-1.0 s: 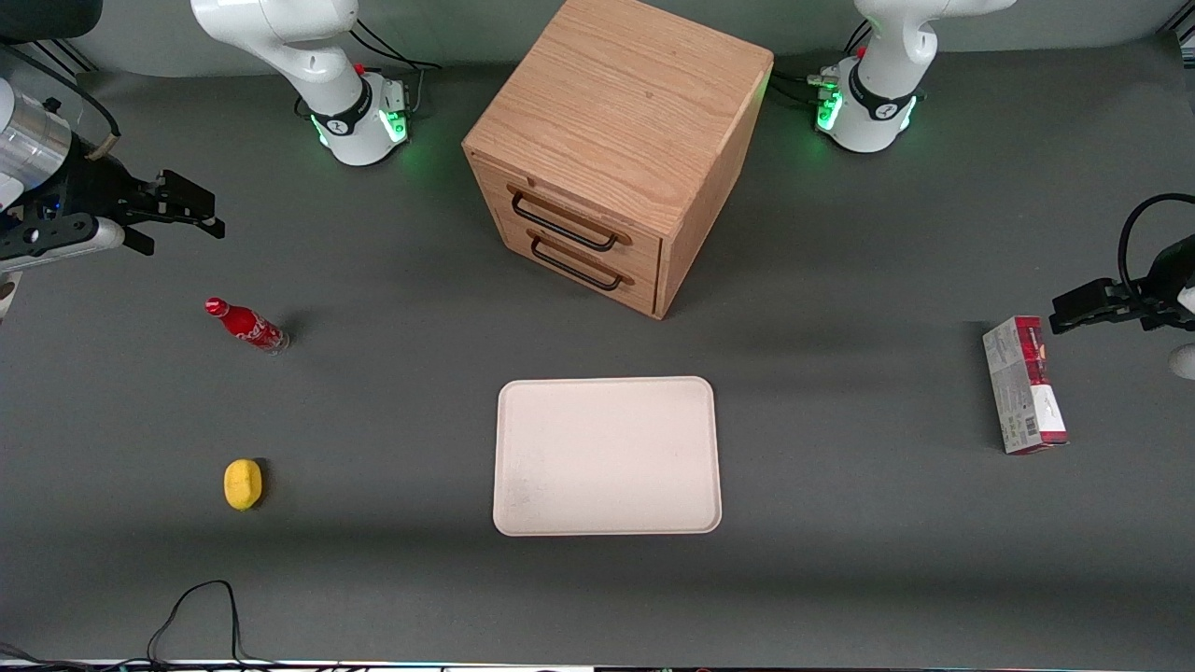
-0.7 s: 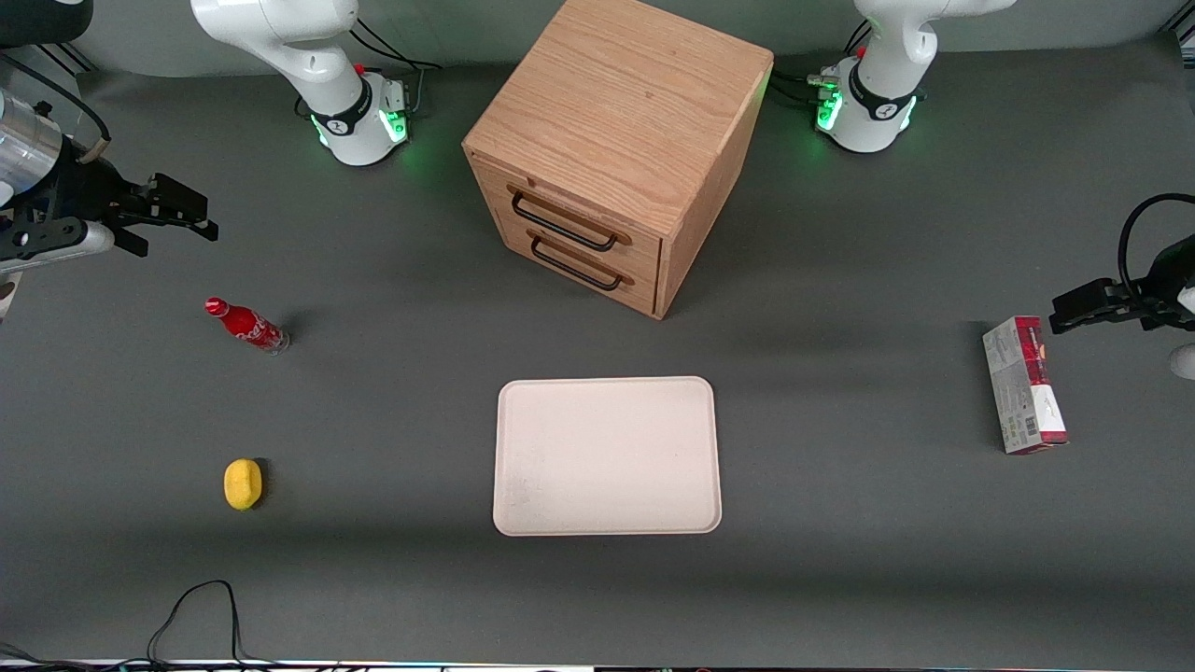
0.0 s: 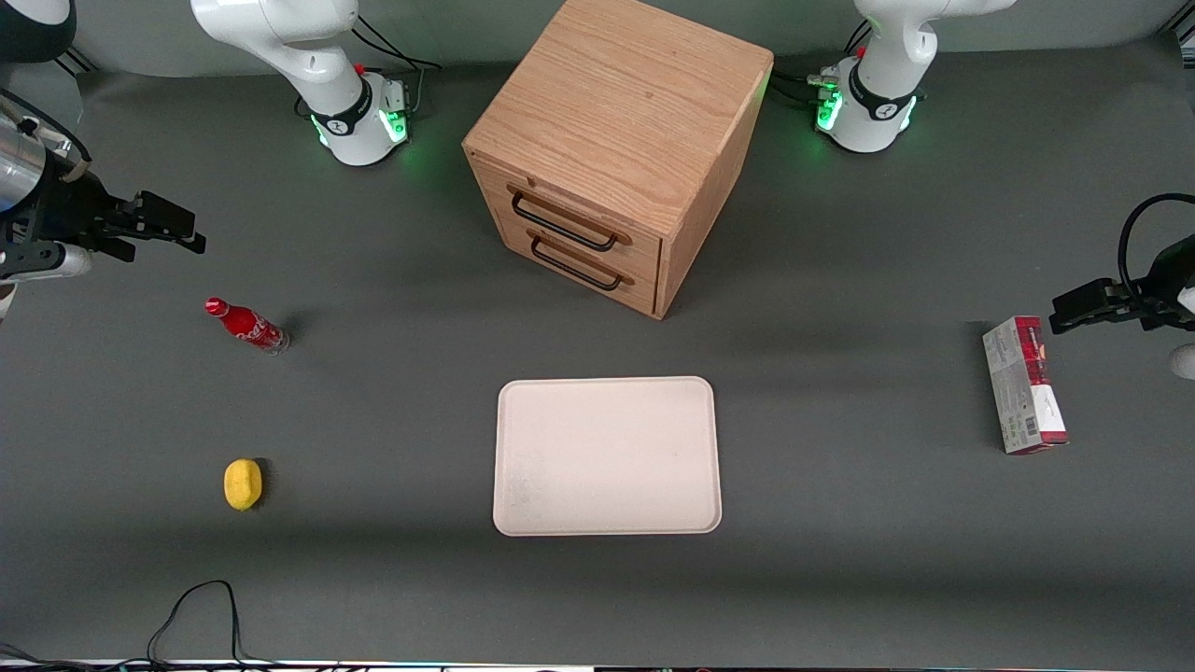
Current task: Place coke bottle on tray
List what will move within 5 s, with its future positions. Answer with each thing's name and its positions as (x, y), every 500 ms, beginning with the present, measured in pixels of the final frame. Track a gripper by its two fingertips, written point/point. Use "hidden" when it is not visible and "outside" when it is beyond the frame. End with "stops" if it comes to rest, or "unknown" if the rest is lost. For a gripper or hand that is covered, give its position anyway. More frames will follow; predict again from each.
gripper: (138, 255)/(202, 247) (78, 236)/(143, 228) (20, 204)/(87, 194) (79, 242)/(141, 232) (145, 299)/(201, 289) (178, 321)/(232, 312) (192, 318)/(243, 308) (205, 317)/(239, 311) (215, 316)/(232, 313) (162, 303)/(181, 299) (101, 291)/(125, 288)

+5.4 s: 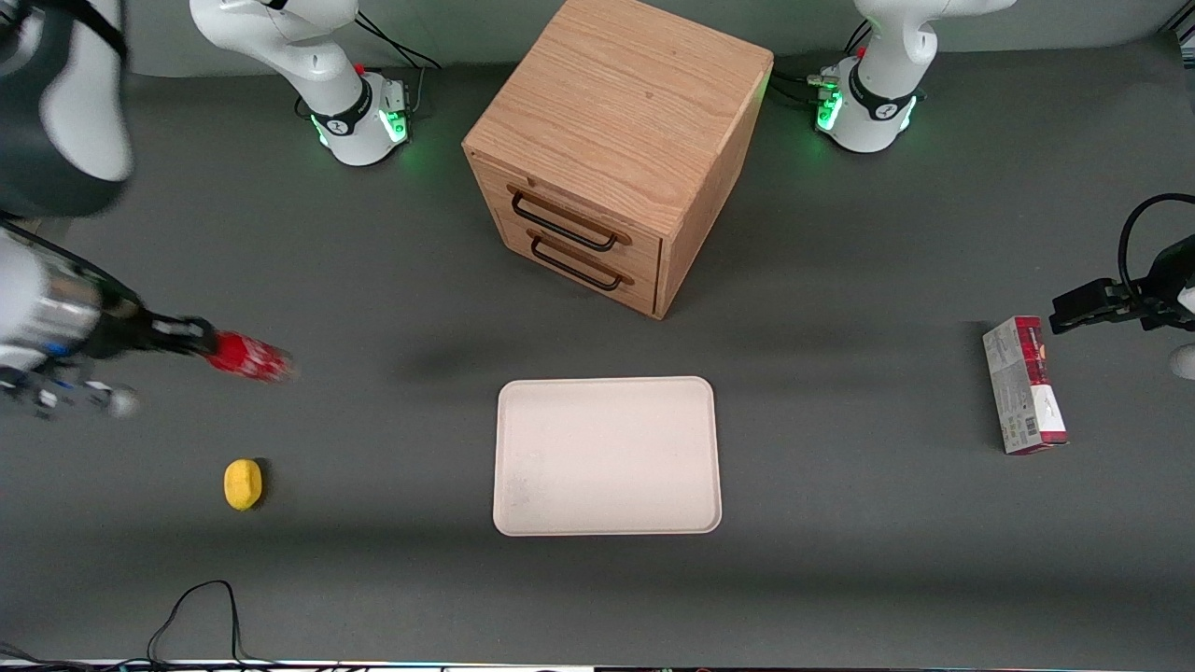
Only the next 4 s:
red coke bottle: (245, 355) (430, 450) (505, 484) (514, 491) stops
gripper: (197, 348)/(220, 349) (398, 442)/(418, 448) (477, 466)/(495, 473) (489, 472)/(506, 479) (481, 472)/(512, 483) (459, 465)/(512, 486) (340, 432)/(402, 446) (181, 337)/(246, 333) (168, 289)/(234, 278)

